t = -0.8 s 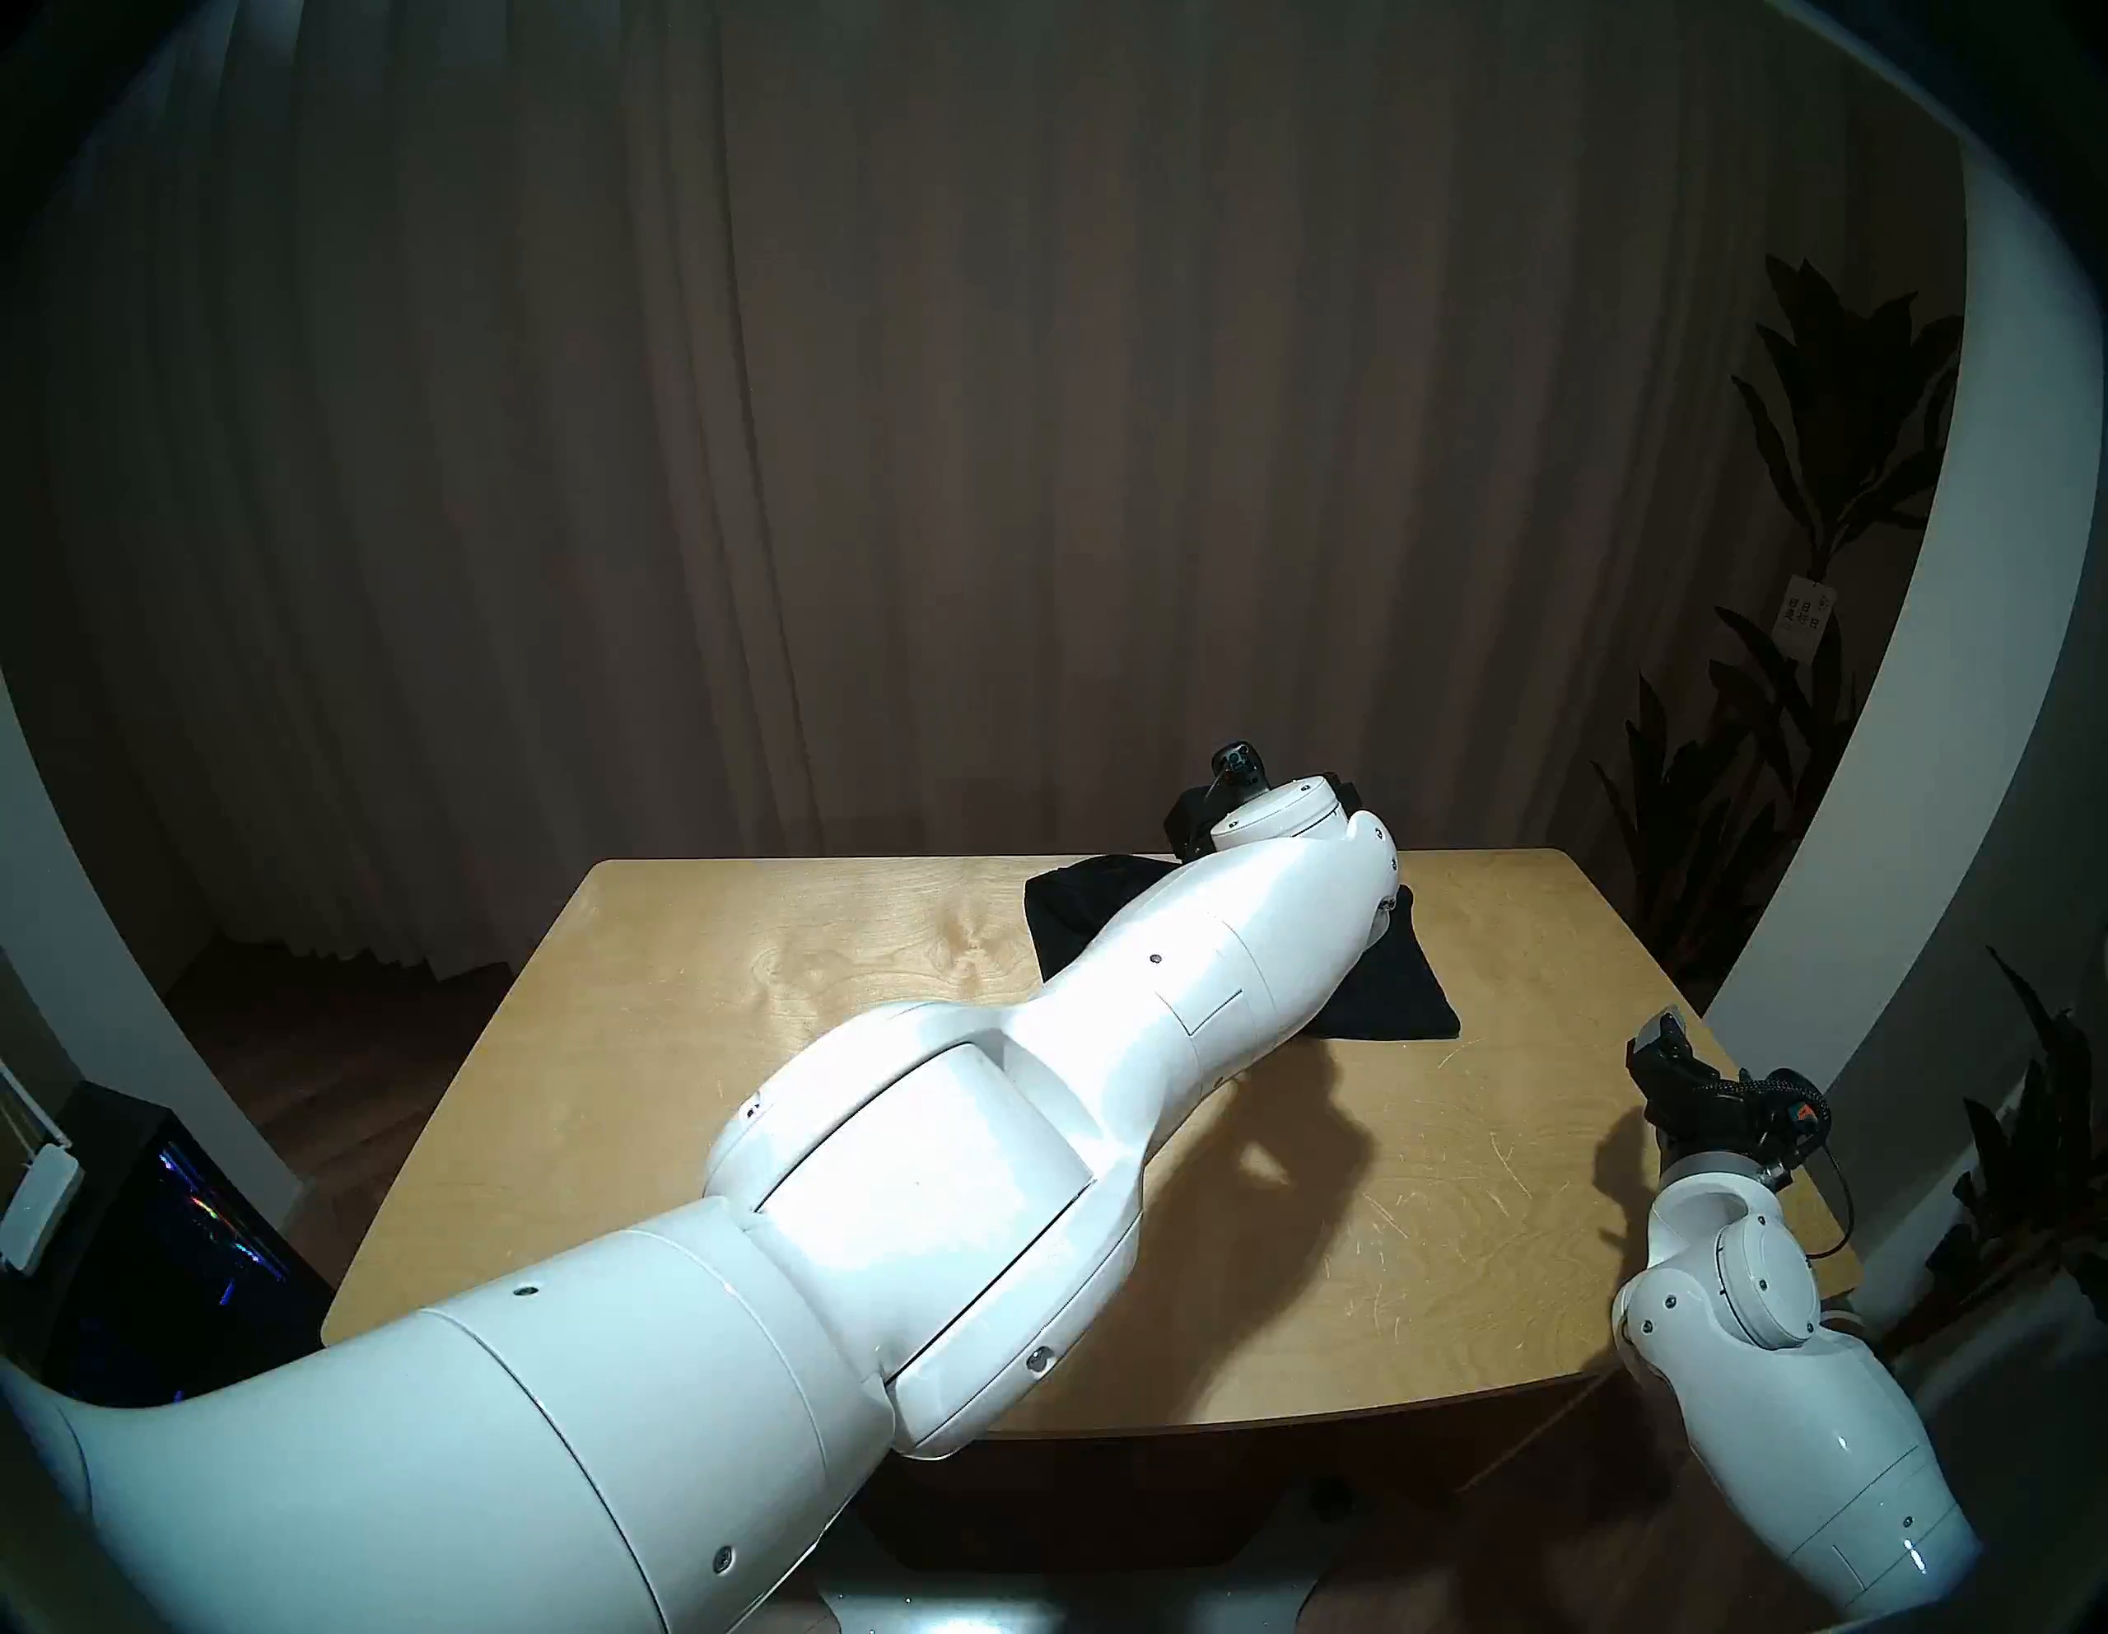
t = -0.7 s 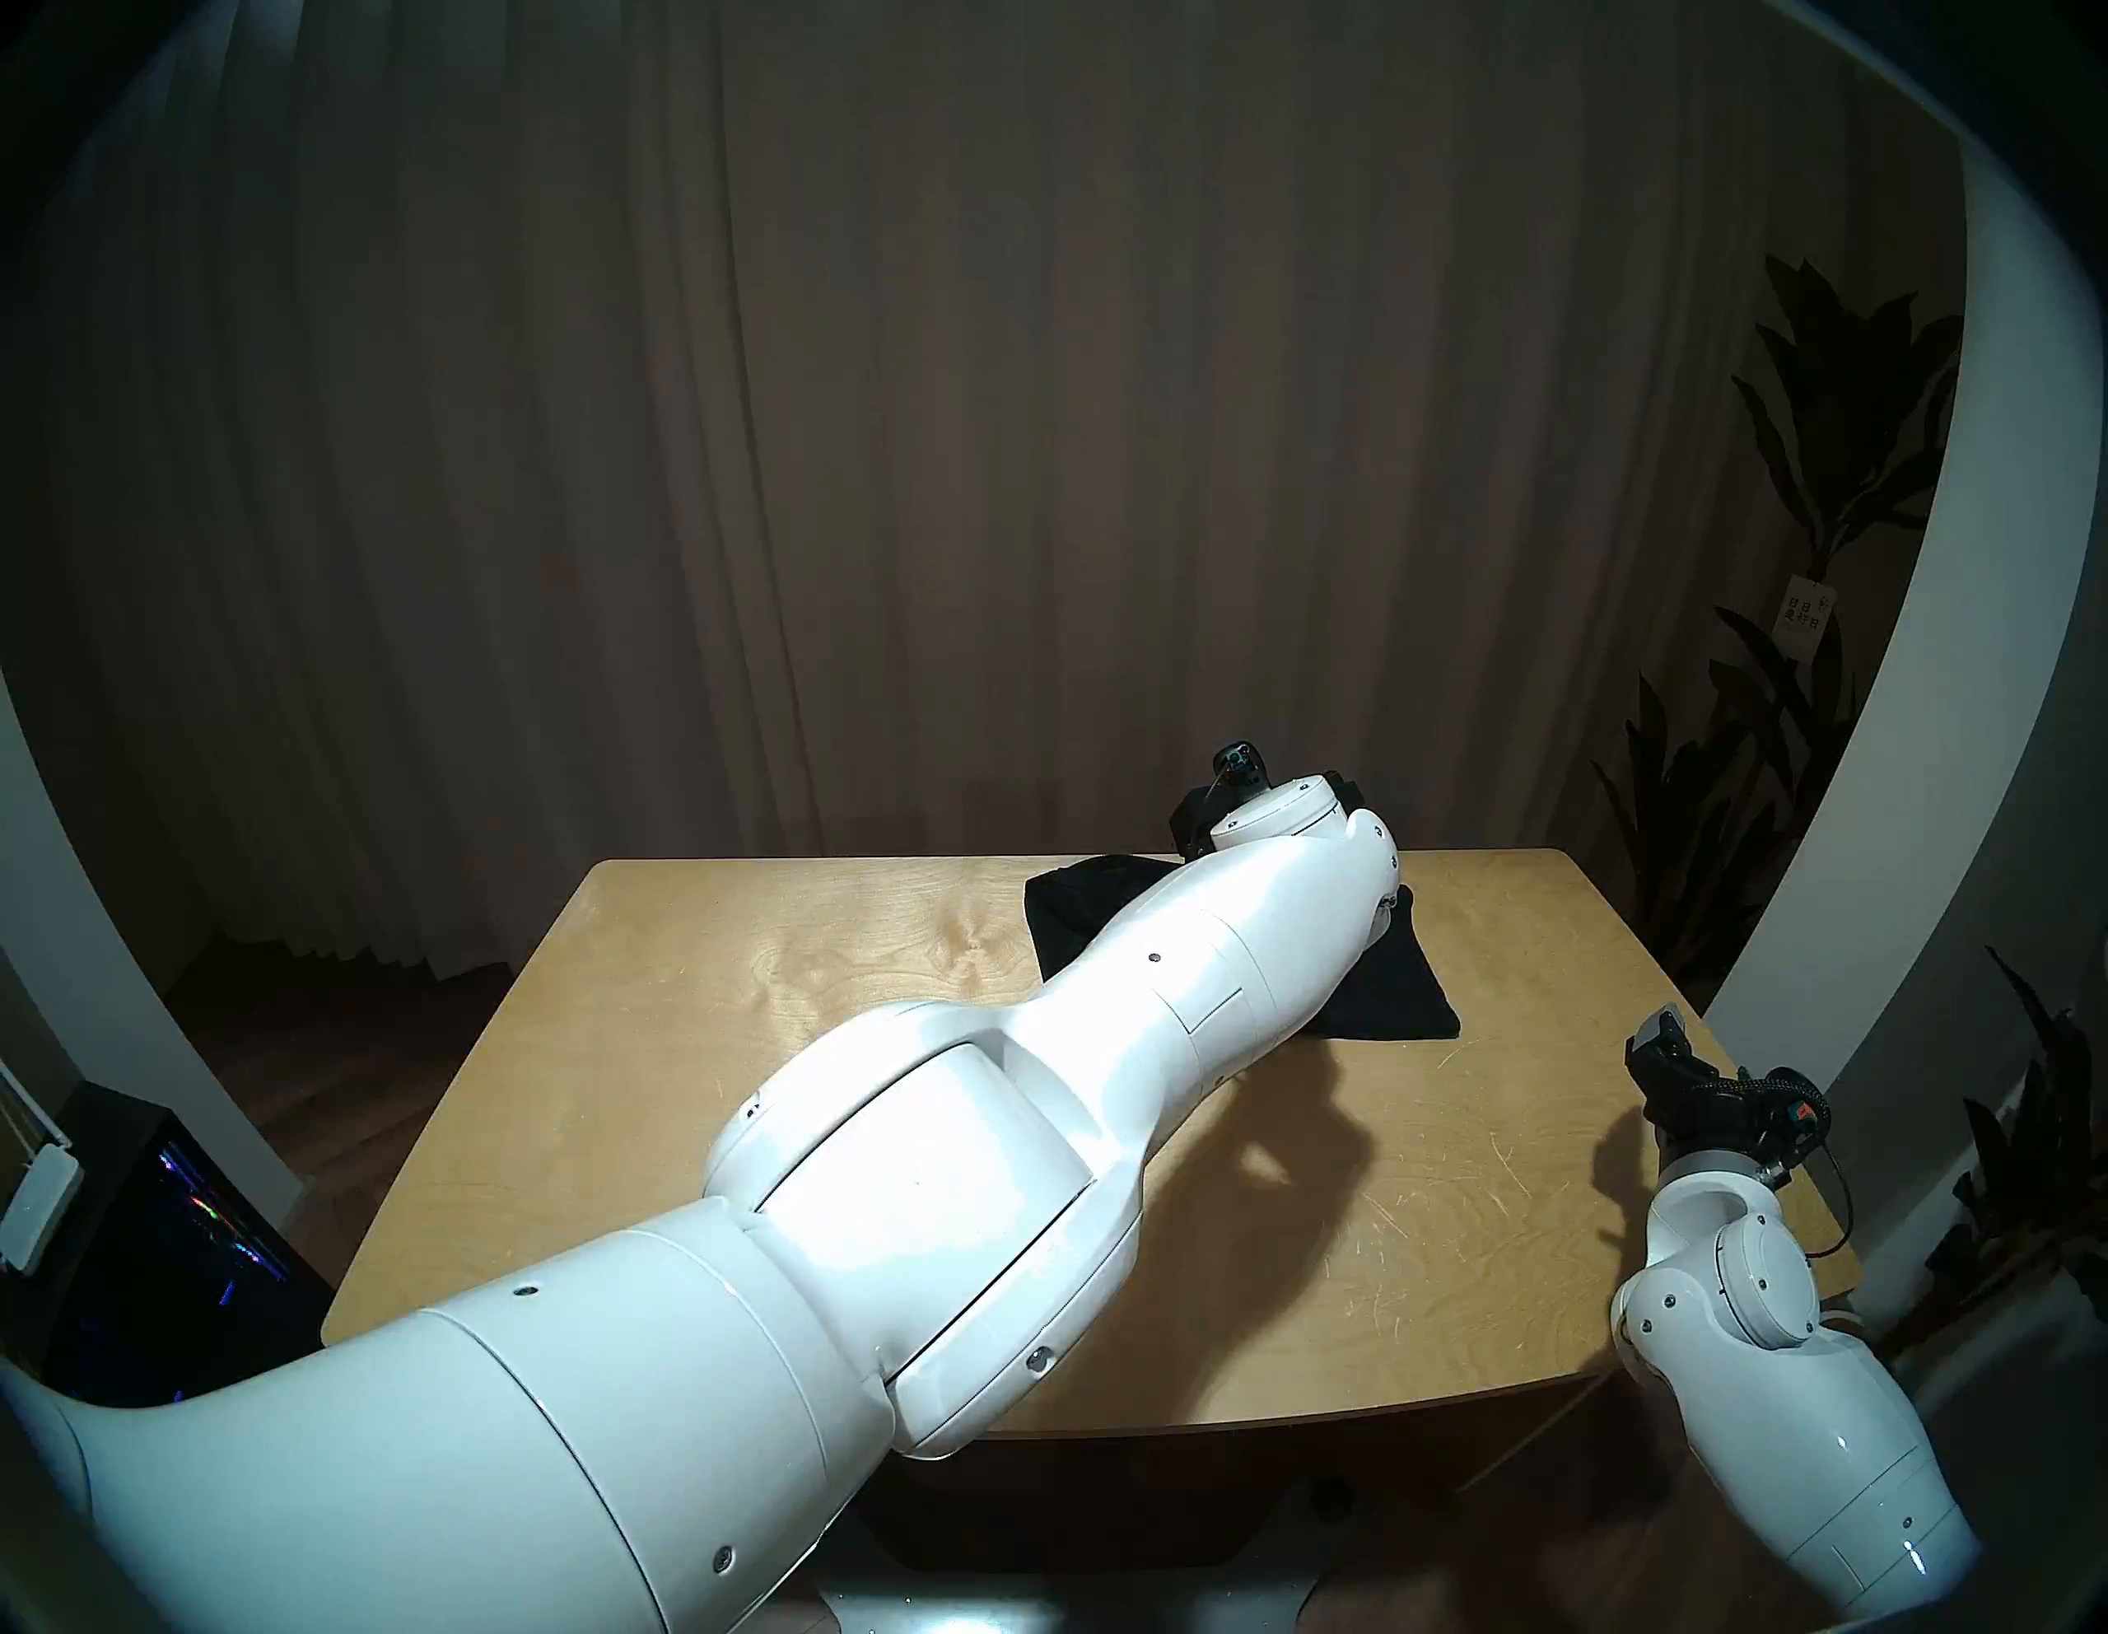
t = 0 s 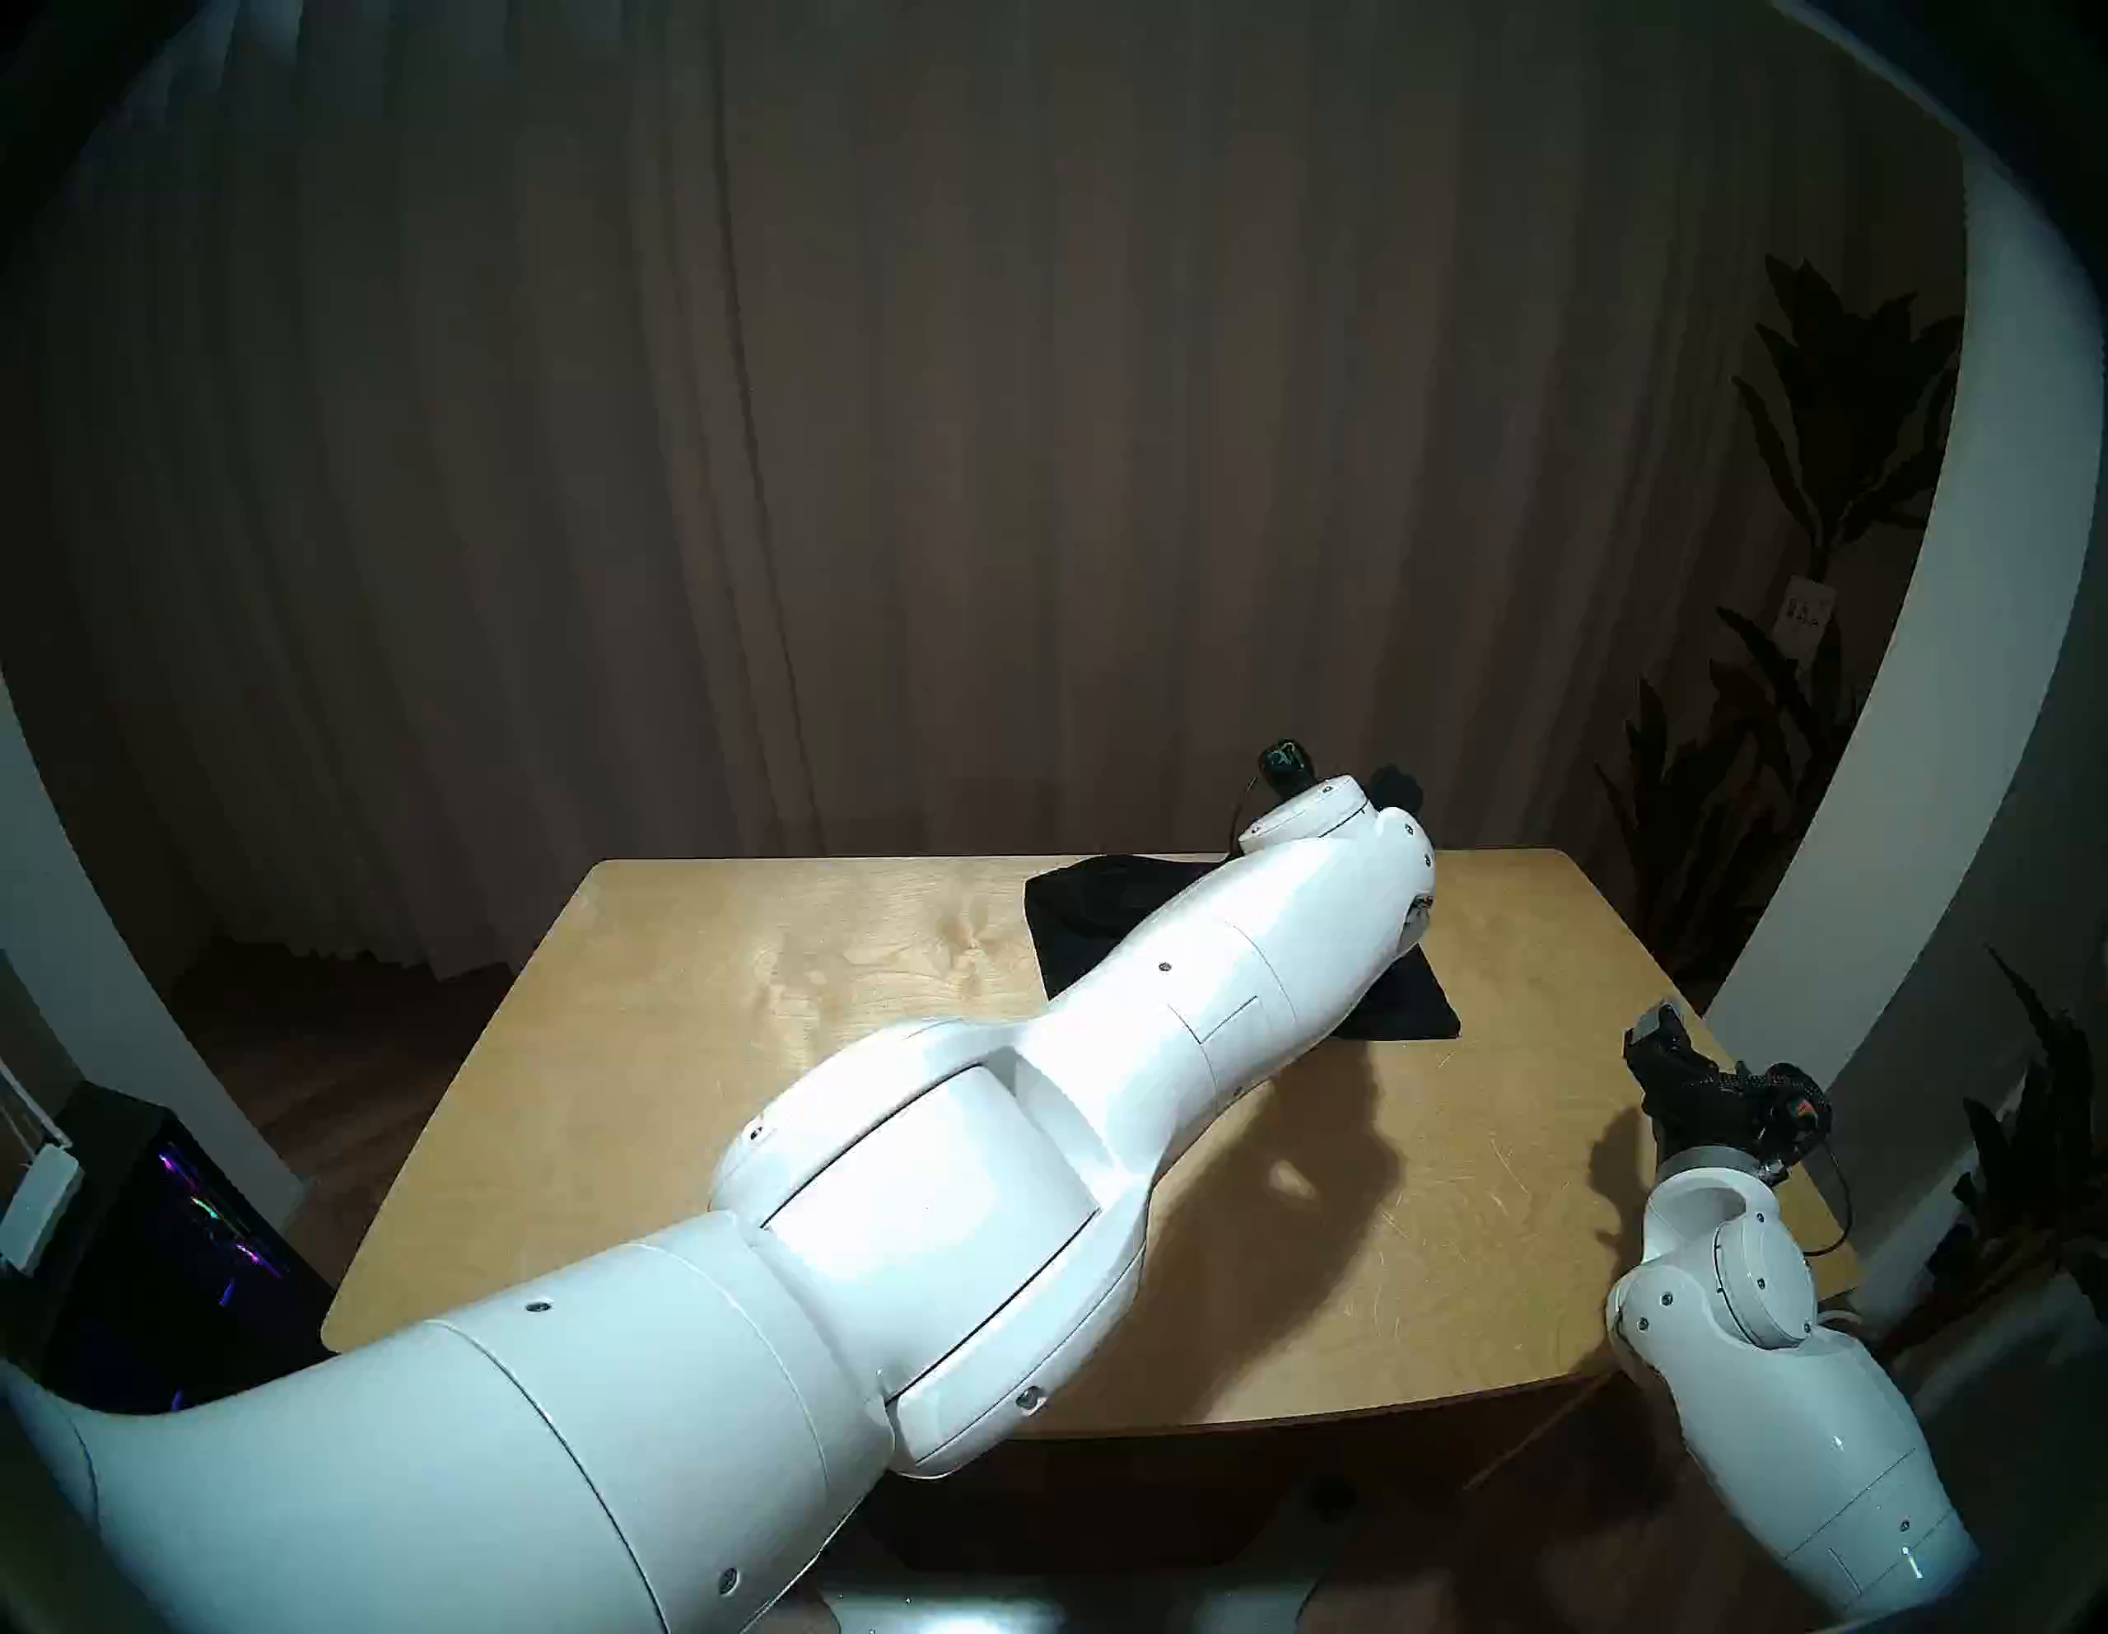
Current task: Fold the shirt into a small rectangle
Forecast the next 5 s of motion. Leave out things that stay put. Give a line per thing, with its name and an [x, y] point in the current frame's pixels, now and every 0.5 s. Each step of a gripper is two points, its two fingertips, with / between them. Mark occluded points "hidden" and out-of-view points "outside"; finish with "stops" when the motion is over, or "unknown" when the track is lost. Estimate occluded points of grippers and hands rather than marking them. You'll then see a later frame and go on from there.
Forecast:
robot's left gripper: [1297, 838]/[1377, 794] [1374, 848]/[1459, 806] [1375, 788]/[1457, 738] [1138, 742]/[1210, 700] [976, 745]/[1048, 716] [908, 753]/[983, 740] [830, 774]/[907, 770] [777, 783]/[854, 783] [766, 779]/[844, 782] [767, 785]/[844, 792] [763, 795]/[841, 803]
robot's right gripper: [1739, 1061]/[1671, 998] [1745, 1061]/[1679, 996] [1711, 1009]/[1642, 946] [1611, 903]/[1531, 858] [1526, 847]/[1441, 817] [1455, 859]/[1372, 837] [1408, 850]/[1329, 829] [1406, 845]/[1329, 822] [1375, 853]/[1299, 835] [1352, 838]/[1276, 828] [1351, 821]/[1276, 816]

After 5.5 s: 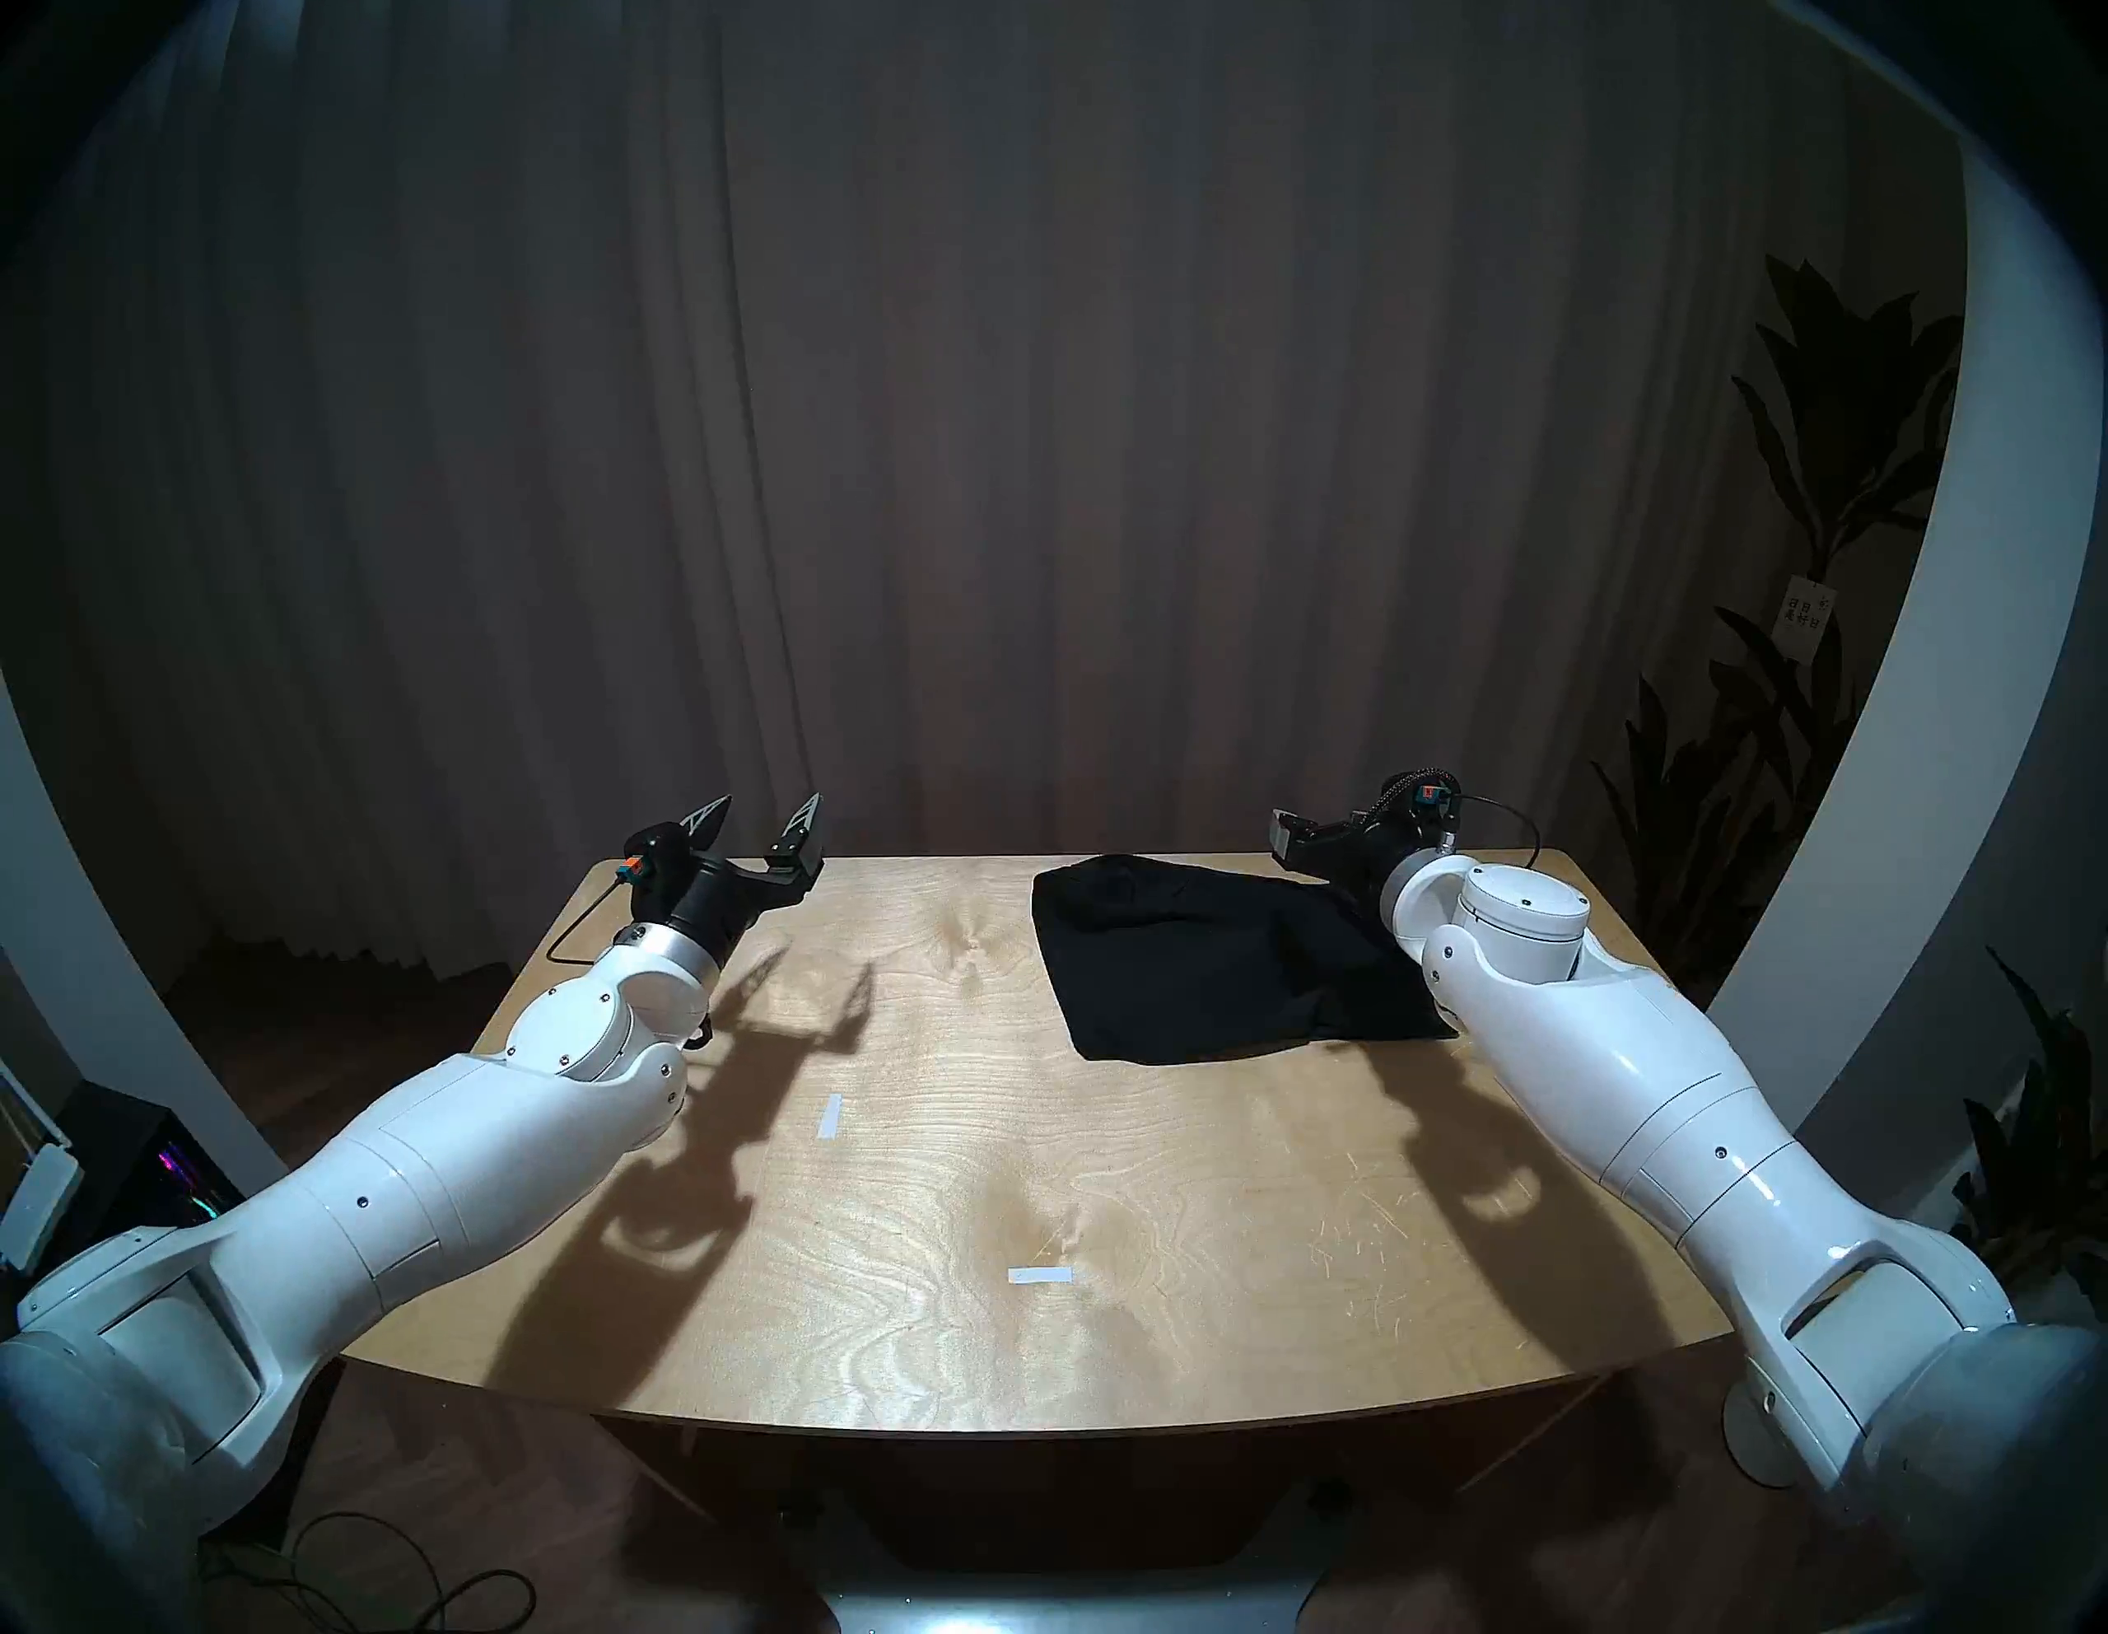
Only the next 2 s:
robot's left gripper: [734, 802]/[812, 800] [683, 840]/[766, 826] [650, 885]/[743, 872] stops

